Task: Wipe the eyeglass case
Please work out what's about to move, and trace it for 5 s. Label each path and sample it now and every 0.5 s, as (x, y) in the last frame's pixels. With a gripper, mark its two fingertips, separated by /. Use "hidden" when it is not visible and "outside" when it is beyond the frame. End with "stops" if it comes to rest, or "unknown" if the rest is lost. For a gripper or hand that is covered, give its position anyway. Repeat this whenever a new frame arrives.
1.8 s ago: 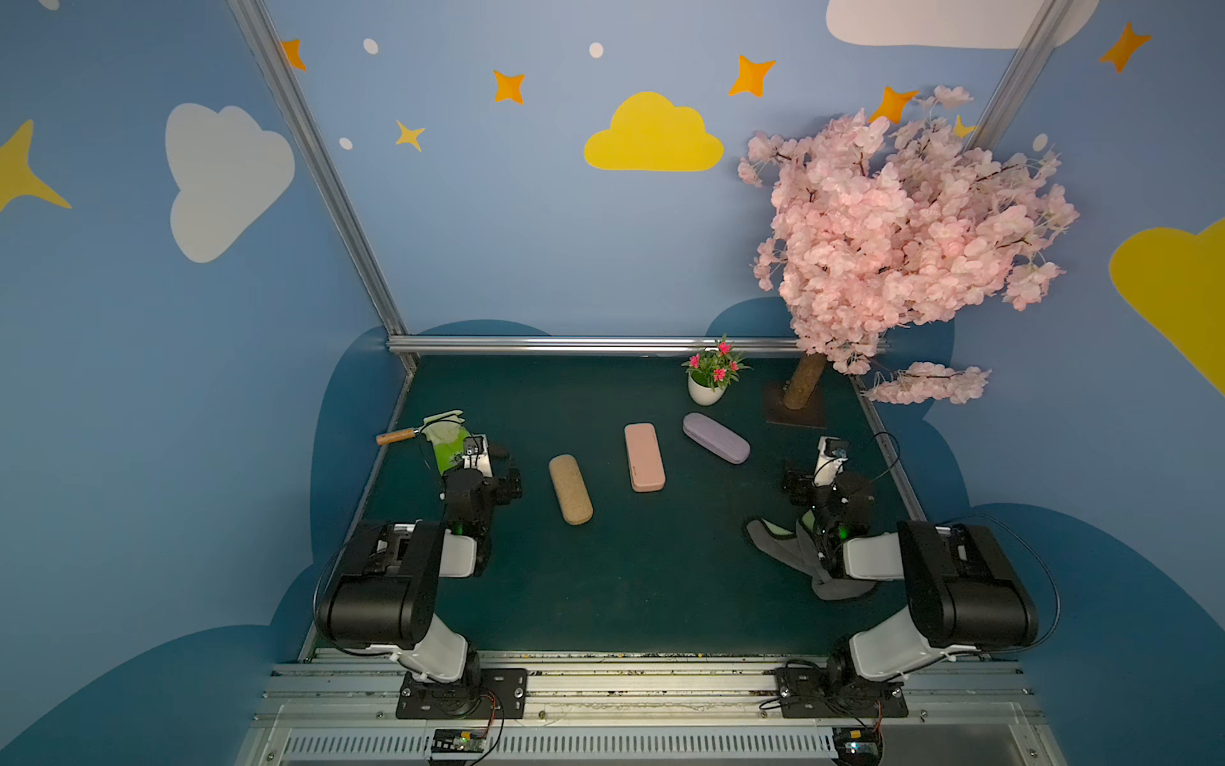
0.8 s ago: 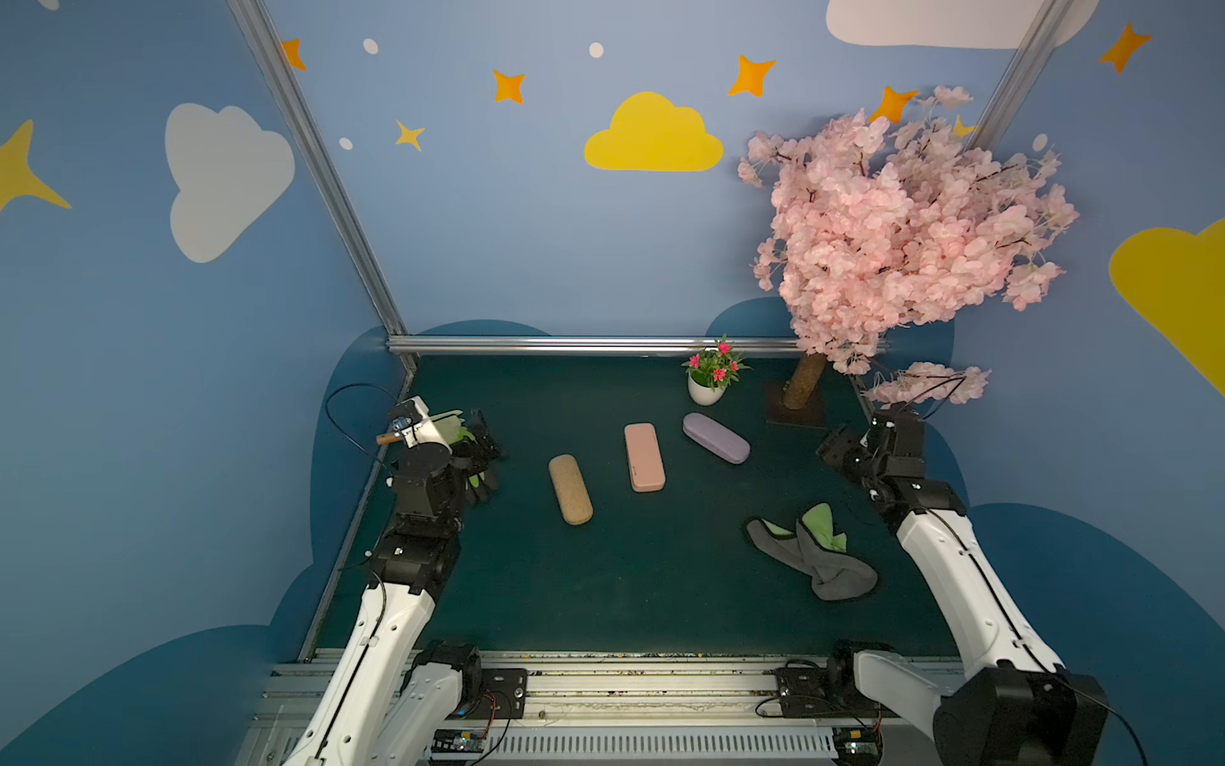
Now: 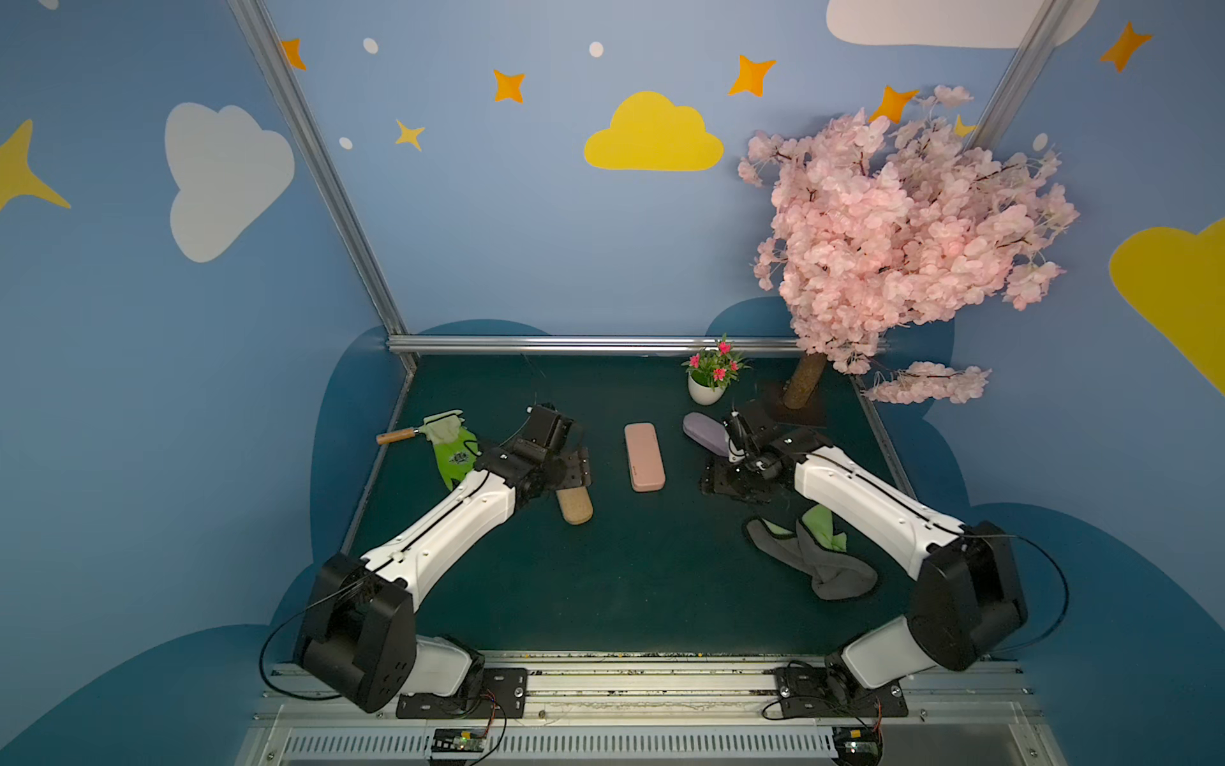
pink eyeglass case: (645, 458) (645, 458) (645, 458) (637, 462) (634, 466) (658, 470) (660, 484) (636, 501) (639, 508) (658, 509) (681, 509)
gray and green cloth: (812, 552) (811, 552) (810, 553) (788, 540) (758, 520) (719, 504) (720, 520) (717, 521) (726, 516) (740, 513) (756, 509)
left gripper: (584, 450)/(584, 483) (613, 448)/(624, 471) (630, 467)/(668, 467) (619, 476)/(655, 477) (615, 480)/(646, 486) (638, 475)/(659, 493) (637, 488)/(658, 504) (615, 504)/(638, 520) (618, 510)/(639, 527) (635, 514)/(655, 532) (656, 517)/(676, 536)
right gripper: (704, 484)/(716, 463) (746, 500)/(759, 486) (804, 530)/(829, 538) (785, 523)/(802, 530) (761, 509)/(771, 515) (739, 492)/(745, 500) (729, 504)/(736, 511) (715, 505)/(724, 510) (732, 502)/(741, 508) (749, 497)/(758, 504) (768, 492)/(775, 500)

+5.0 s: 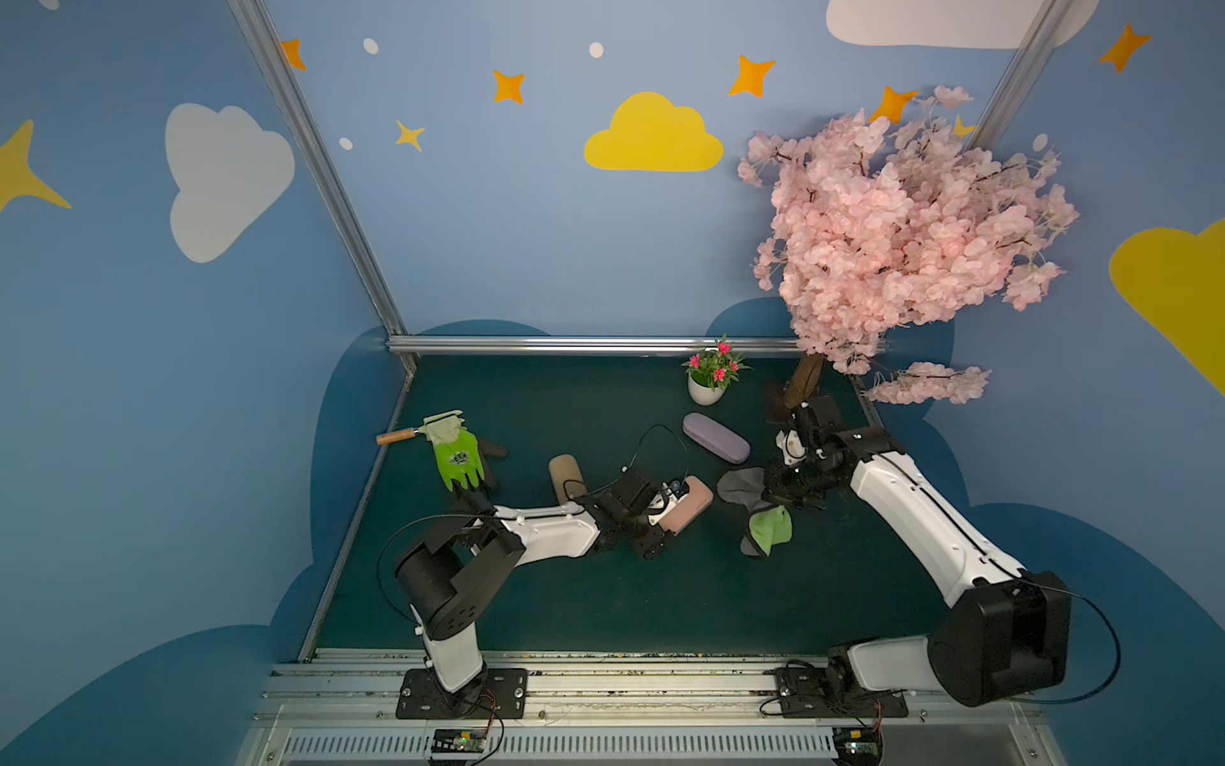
pink eyeglass case: (681, 509) (680, 509) (682, 518) (678, 535) (674, 536) (671, 538) stops
gray and green cloth: (756, 509) (739, 513) (734, 515) (717, 523) (703, 535) (686, 543) (697, 534) (692, 530) (683, 536) stops
left gripper: (656, 517)/(676, 536) (657, 517)/(676, 538) (657, 522)/(673, 543) (651, 532)/(663, 556) (645, 538)/(658, 562) stops
right gripper: (768, 492)/(775, 500) (750, 496)/(758, 504) (743, 498)/(751, 506) (722, 506)/(730, 513) (704, 516)/(714, 522) (688, 520)/(698, 526) (698, 512)/(708, 518) (695, 511)/(704, 517) (687, 516)/(697, 522) stops

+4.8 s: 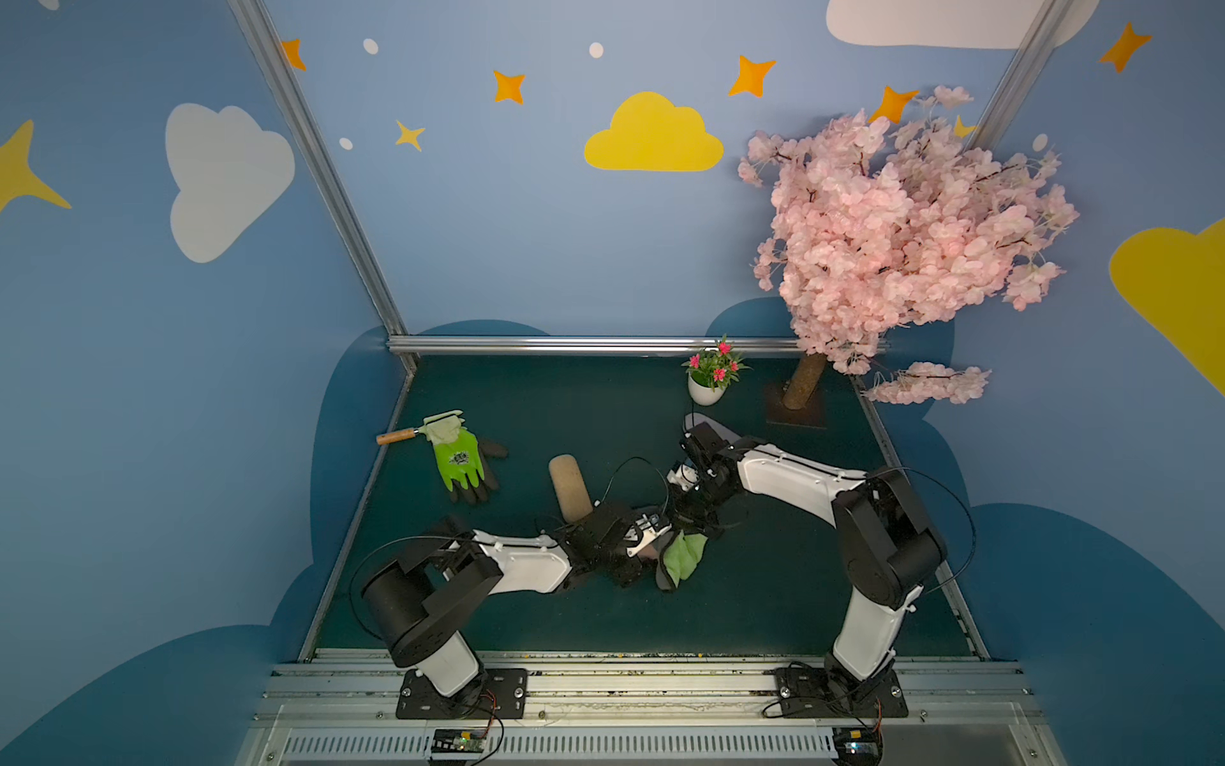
pink eyeglass case: (664, 540) (664, 542) (668, 534) (666, 535) (665, 536) (668, 534) (671, 533) (673, 525) (670, 517) stops
gray and green cloth: (672, 548) (689, 532) (723, 525) (709, 525) (697, 523) (689, 520) (681, 517) (698, 499) (701, 499) (710, 521) (687, 573)
left gripper: (637, 540)/(651, 565) (637, 540)/(651, 565) (639, 538)/(655, 561) (638, 538)/(653, 561) (639, 538)/(655, 560) (643, 537)/(660, 558) (647, 536)/(666, 556) (653, 529)/(675, 548) stops
right gripper: (676, 525)/(685, 530) (687, 513)/(697, 519) (725, 509)/(733, 515) (712, 508)/(720, 514) (702, 506)/(709, 512) (695, 501)/(702, 507) (688, 496)/(696, 503) (702, 478)/(711, 485) (701, 480)/(710, 486) (710, 502)/(720, 507) (680, 548)/(689, 552)

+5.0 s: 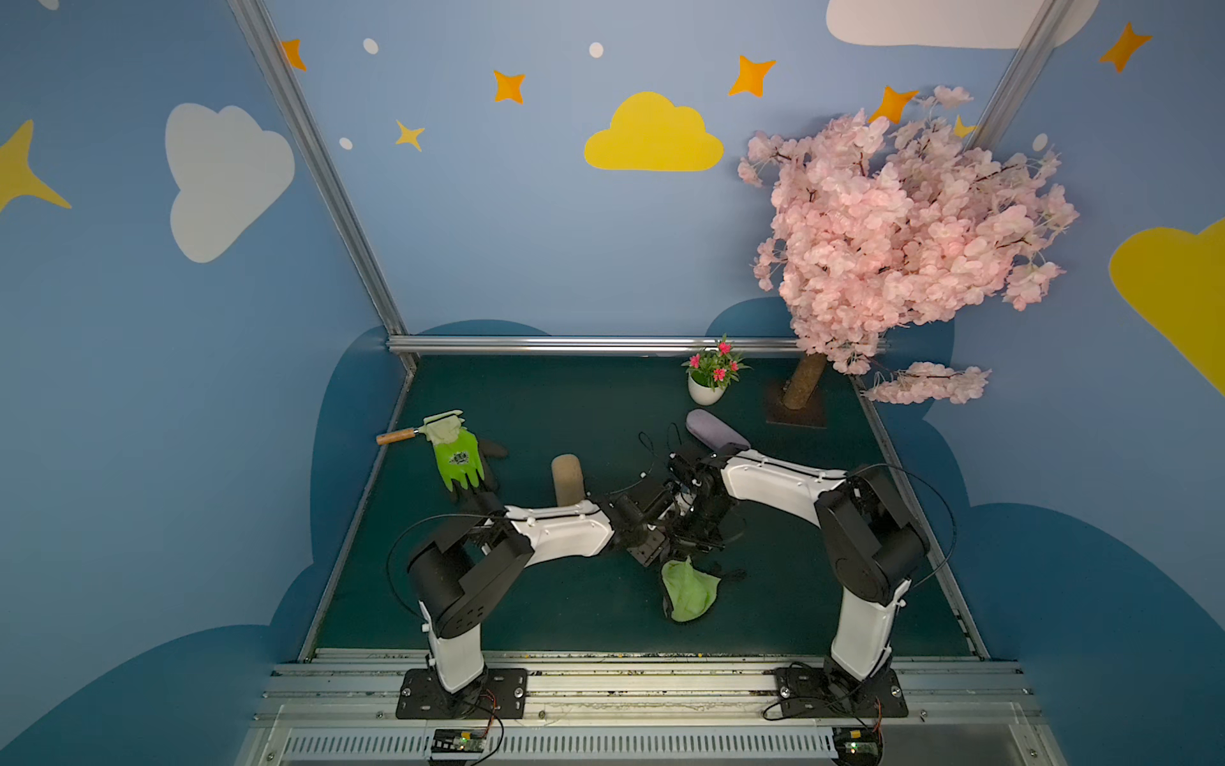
pink eyeglass case: (668, 515) (676, 523) (673, 532) (669, 542) (668, 546) (665, 546) (665, 546) (666, 548) (635, 520) (625, 512) (656, 514)
gray and green cloth: (687, 573) (720, 517) (705, 524) (691, 531) (694, 537) (686, 556) (684, 562) (685, 558) (684, 549) (698, 540) (717, 504)
left gripper: (647, 523)/(672, 542) (651, 530)/(672, 550) (648, 538)/(667, 558) (644, 545)/(662, 566) (642, 548)/(660, 569) (640, 548)/(658, 569) (641, 548)/(659, 569) (646, 549)/(665, 571) (614, 521)/(636, 544) (605, 511)/(628, 534) (636, 511)/(657, 532)
right gripper: (680, 548)/(689, 552) (718, 494)/(727, 500) (706, 503)/(715, 509) (694, 512)/(702, 517) (696, 515)/(704, 520) (683, 532)/(692, 538) (679, 536)/(688, 542) (681, 531)/(691, 537) (685, 529)/(694, 535) (703, 520)/(711, 526) (724, 483)/(732, 490)

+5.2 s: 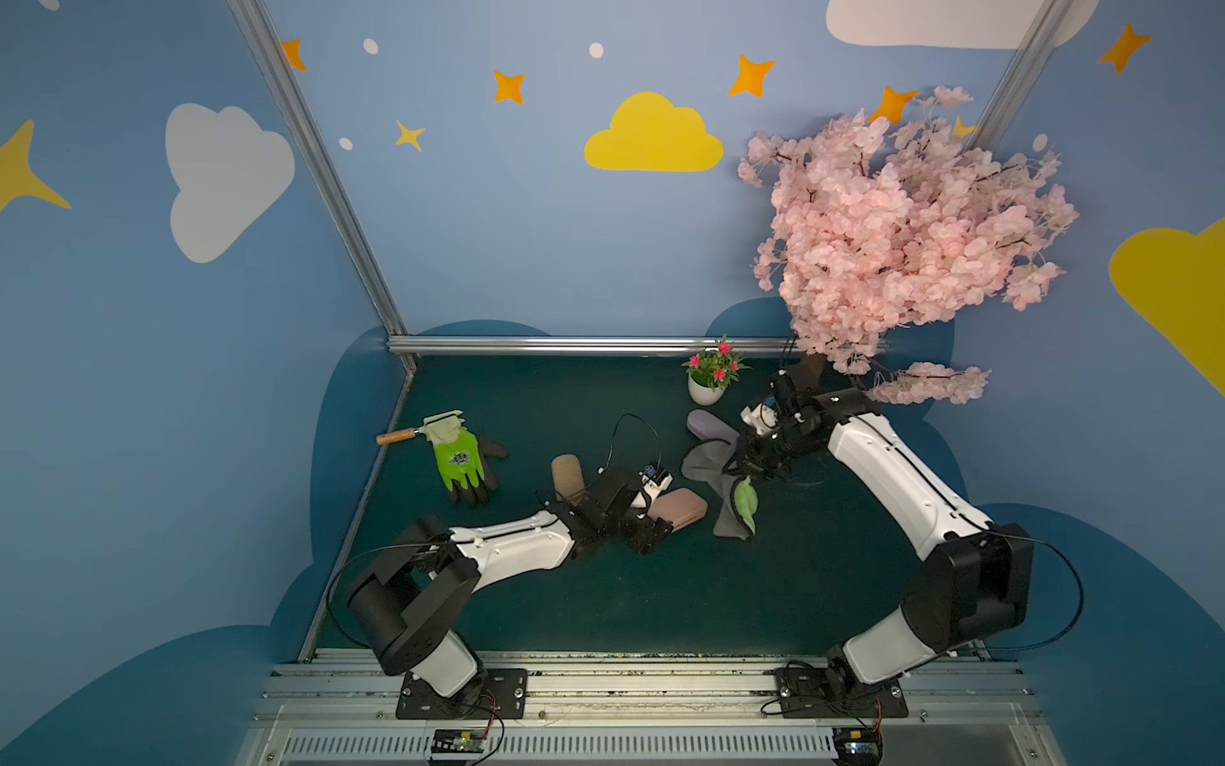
pink eyeglass case: (672, 513) (663, 521) (655, 534) (656, 534) (656, 531) (664, 528) stops
gray and green cloth: (722, 486) (677, 519) (672, 527) (680, 521) (710, 536) (709, 528) (704, 518) (713, 522) (713, 541) (710, 567) (710, 557)
left gripper: (651, 509)/(672, 530) (641, 522)/(661, 544) (624, 528)/(646, 551) (597, 501)/(614, 520) (609, 492)/(625, 512) (632, 510)/(653, 532) (648, 517)/(671, 540) (638, 481)/(655, 498) (642, 476)/(662, 486) (651, 482)/(678, 485) (646, 494)/(677, 492)
right gripper: (729, 465)/(737, 473) (684, 491)/(692, 498) (678, 504)/(686, 512) (687, 498)/(695, 505) (719, 511)/(727, 518) (715, 501)/(723, 508) (708, 490)/(716, 498) (720, 496)/(728, 504) (720, 513)/(728, 520) (715, 534)/(724, 540) (712, 524)/(721, 530)

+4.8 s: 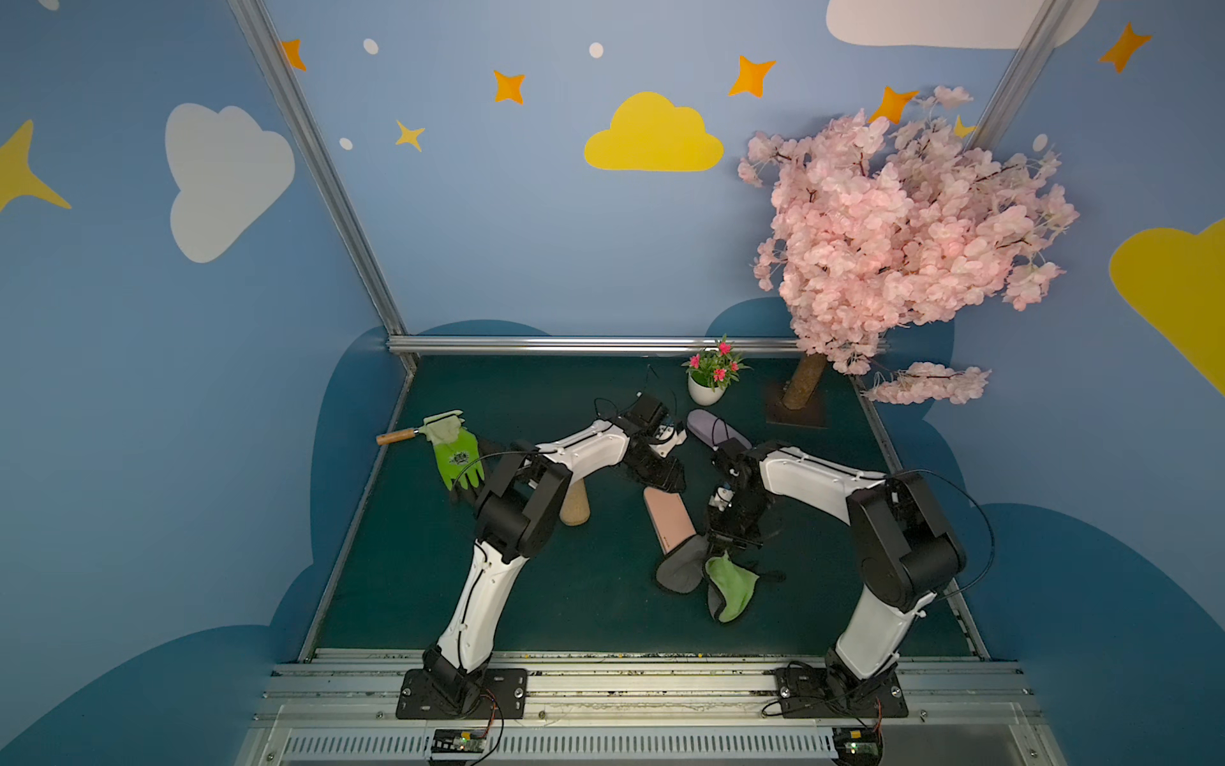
gray and green cloth: (708, 576) (713, 536) (718, 502) (726, 488) (732, 502) (731, 504) (727, 509) (723, 520) (690, 554) (724, 529) (731, 532)
left gripper: (653, 484)/(683, 484) (638, 505)/(670, 500) (632, 523)/(664, 516) (649, 532)/(670, 533) (656, 520)/(655, 549) (653, 520)/(657, 553) (650, 521)/(661, 553) (648, 522)/(662, 553) (645, 523)/(661, 554) (648, 525)/(665, 555) (656, 523)/(676, 552)
right gripper: (712, 542)/(722, 548) (711, 504)/(720, 509) (717, 475)/(726, 481) (734, 467)/(741, 475) (740, 481)/(748, 488) (738, 483)/(746, 490) (734, 488)/(742, 496) (728, 499)/(736, 507) (686, 527)/(696, 533) (727, 507)/(735, 513) (723, 507)/(733, 513)

